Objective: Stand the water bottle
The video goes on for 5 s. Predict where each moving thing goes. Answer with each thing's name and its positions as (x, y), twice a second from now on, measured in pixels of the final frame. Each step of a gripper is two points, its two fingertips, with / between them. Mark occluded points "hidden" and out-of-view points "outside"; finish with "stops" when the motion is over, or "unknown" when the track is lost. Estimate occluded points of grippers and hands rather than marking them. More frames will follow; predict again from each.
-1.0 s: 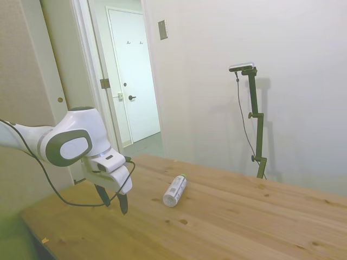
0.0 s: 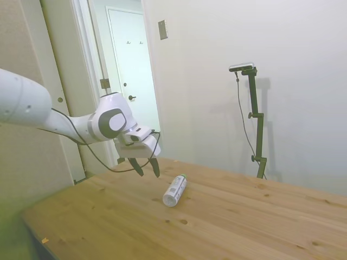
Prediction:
plastic water bottle with green cap: (175, 191) (175, 191) (175, 191) (175, 191) (175, 191) (176, 191) (170, 189) (166, 183) (169, 172) (184, 170) (205, 176)
gripper: (157, 176)/(143, 175) (176, 169)/(163, 168) (185, 170)/(172, 170) (190, 177)/(177, 176) (192, 181)/(180, 180) (192, 182)/(182, 181) (190, 183)/(185, 182) (185, 180)/(181, 178) (183, 150)/(181, 148) (186, 150)/(183, 148) (208, 156)/(207, 154)

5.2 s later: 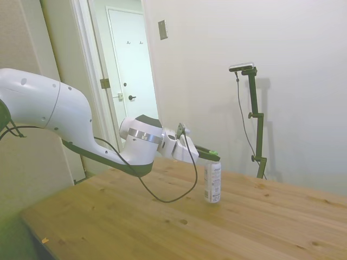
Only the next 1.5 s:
gripper: (215, 157)/(213, 155) (219, 162)/(217, 160) (219, 163)/(217, 160) (202, 161)/(198, 155)

